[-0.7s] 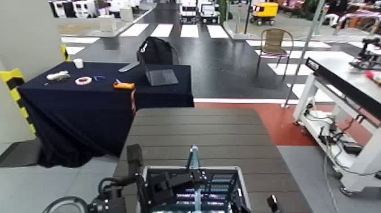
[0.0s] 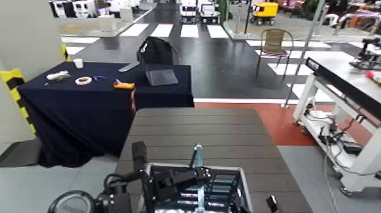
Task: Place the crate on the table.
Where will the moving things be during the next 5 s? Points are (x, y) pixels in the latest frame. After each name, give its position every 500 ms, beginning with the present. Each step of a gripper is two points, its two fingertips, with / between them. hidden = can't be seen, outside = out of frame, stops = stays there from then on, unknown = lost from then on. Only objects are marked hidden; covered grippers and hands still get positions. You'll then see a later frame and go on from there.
blue plastic crate with handle: (195, 202) (201, 196) (206, 188) (207, 179) (207, 171) (206, 166) (209, 167) (210, 171) stops
robot's left gripper: (211, 172)/(211, 171) (214, 163)/(214, 162) (218, 153)/(218, 153) (219, 144)/(219, 144) (218, 137)/(218, 137) (215, 131)/(216, 130) (218, 133)/(219, 133) (219, 136)/(219, 136) (218, 139)/(221, 137) (211, 141)/(219, 132) (196, 139)/(208, 130)

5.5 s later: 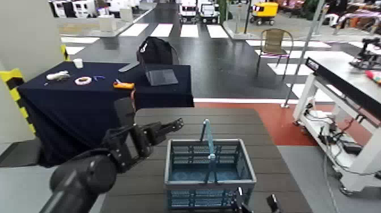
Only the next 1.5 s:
robot's left gripper: (162, 125)/(182, 121) (131, 132)/(158, 131) (114, 154)/(146, 153) (102, 171)/(138, 169)

